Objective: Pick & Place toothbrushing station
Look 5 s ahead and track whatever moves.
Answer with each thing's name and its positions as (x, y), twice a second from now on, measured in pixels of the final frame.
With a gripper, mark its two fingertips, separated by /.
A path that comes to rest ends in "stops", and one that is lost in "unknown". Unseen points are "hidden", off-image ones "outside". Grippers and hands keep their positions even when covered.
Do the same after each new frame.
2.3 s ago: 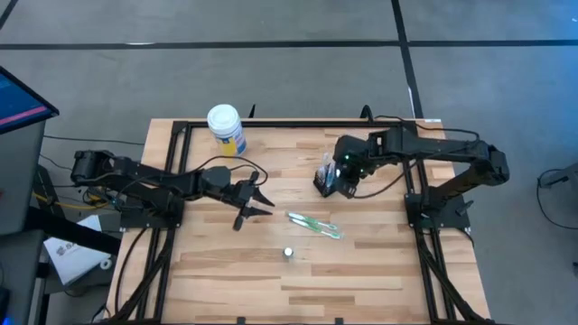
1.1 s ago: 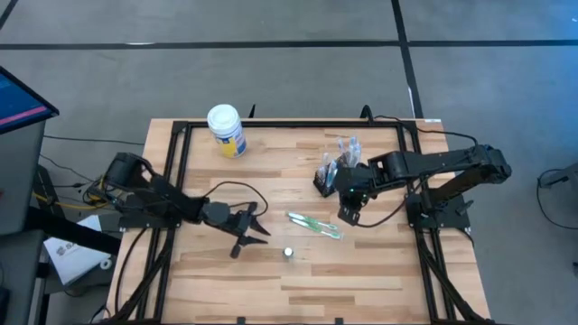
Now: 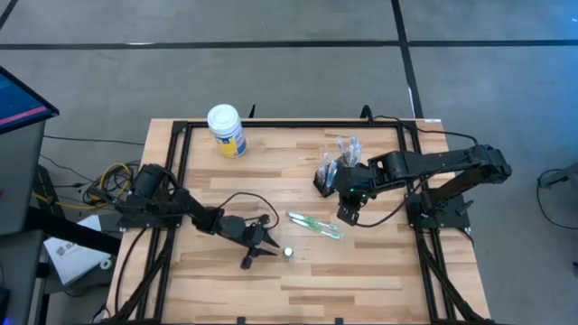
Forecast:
small mouthwash bottle with white cap: (288, 255) (288, 255) (288, 255) (289, 250) (289, 247) (289, 243) (290, 231) stops
robot's left gripper: (279, 250)/(277, 256) (284, 249)/(280, 260) (292, 248)/(288, 259) (294, 248)/(290, 258) (293, 251)/(292, 254) (293, 251)/(291, 254) (294, 232)/(293, 236) stops
robot's right gripper: (340, 205)/(342, 198) (339, 205)/(342, 198) (339, 205)/(342, 198) (338, 205)/(341, 198) (337, 204)/(339, 198) (327, 207)/(329, 200) (312, 228)/(312, 220) (300, 228)/(300, 220) (295, 225)/(295, 217) (290, 225)/(290, 217) (288, 229)/(288, 221)

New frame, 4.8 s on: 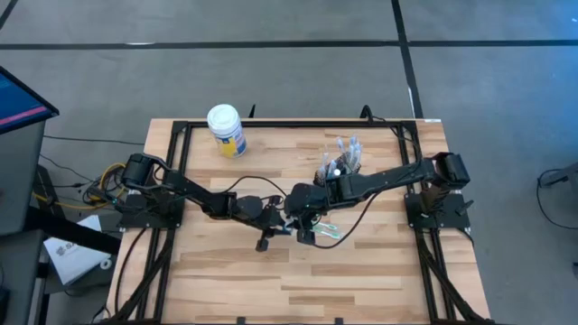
robot's right gripper: (288, 227)/(288, 220) (289, 230)/(288, 221) (290, 233)/(289, 222) (288, 233)/(287, 223) (288, 233)/(287, 225) (285, 234)/(284, 225) (286, 232)/(285, 227) (287, 230)/(286, 225) (290, 229)/(289, 224) (295, 227)/(294, 222) (312, 215)/(312, 210)

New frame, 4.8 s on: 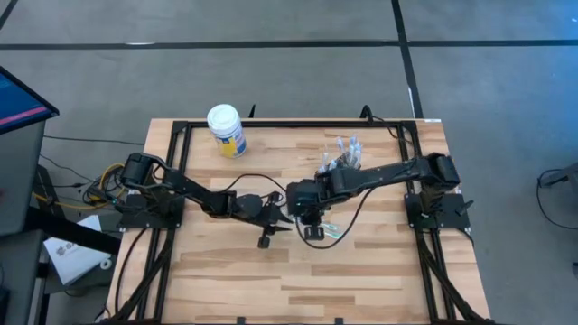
robot's right gripper: (302, 221)/(301, 216) (322, 205)/(323, 200) (341, 182)/(343, 177) (342, 170)/(345, 166) (343, 167)/(345, 163) (344, 164)/(347, 160) (343, 163)/(345, 160) (340, 165)/(343, 161) (340, 170)/(343, 166) stops

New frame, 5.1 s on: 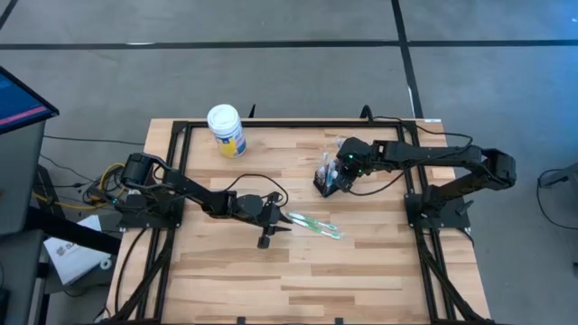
robot's left gripper: (292, 224)/(291, 230) (292, 224)/(291, 230) (292, 224)/(291, 230) (292, 224)/(291, 230) (292, 224)/(291, 230) (292, 223)/(291, 229) (294, 215)/(292, 220) (292, 213)/(290, 218) (293, 212)/(292, 217) (294, 211)/(293, 213) (294, 210)/(294, 210)
robot's right gripper: (339, 172)/(342, 168) (338, 173)/(343, 167) (339, 172)/(342, 167) (340, 173)/(344, 168) (341, 183)/(343, 177) (336, 205)/(338, 199) (325, 214)/(327, 208) (321, 216)/(322, 210) stops

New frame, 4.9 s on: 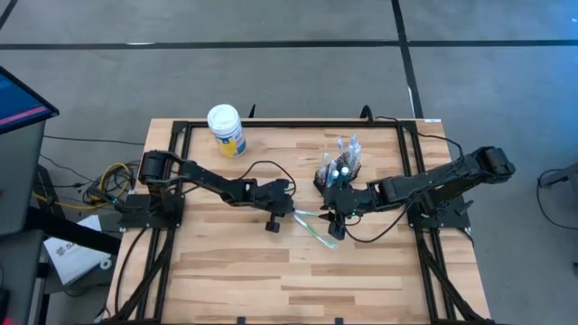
wrapped green and white toothbrush: (314, 214) (312, 209) (303, 199) (295, 185) (287, 171) (283, 165) (282, 164) (282, 164) (281, 165) (281, 168) (287, 169)
robot's left gripper: (294, 210)/(294, 210) (294, 205)/(294, 205) (284, 197)/(284, 197) (270, 185)/(270, 185) (262, 174)/(262, 174) (257, 168)/(257, 168) stops
robot's right gripper: (319, 217)/(321, 210) (319, 217)/(321, 210) (317, 215)/(319, 208) (311, 214)/(312, 207) (303, 196)/(305, 189) (295, 177)/(297, 169) (294, 171)/(296, 163) (295, 165)/(297, 157) (289, 162)/(290, 158) (288, 165)/(288, 164) (291, 166)/(291, 165)

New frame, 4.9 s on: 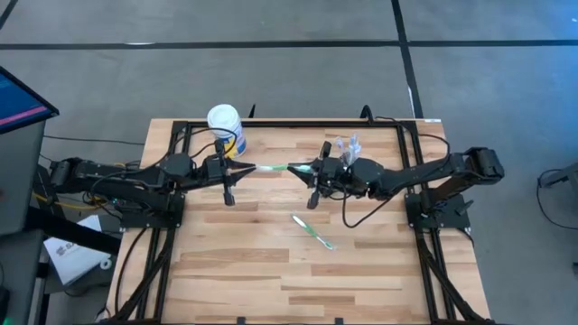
wrapped green and white toothbrush: (283, 168) (303, 172) (319, 178) (331, 179) (337, 173) (340, 167) (340, 166) (334, 169) (327, 173) stops
robot's right gripper: (288, 166)/(288, 165) (305, 169)/(305, 168) (320, 178)/(320, 178) (331, 178)/(331, 178) (337, 172)/(337, 171) (340, 164)/(340, 164) (341, 163)/(341, 163) (335, 166)/(335, 166) (330, 172)/(330, 171) (326, 175)/(327, 174) (327, 176)/(328, 174)

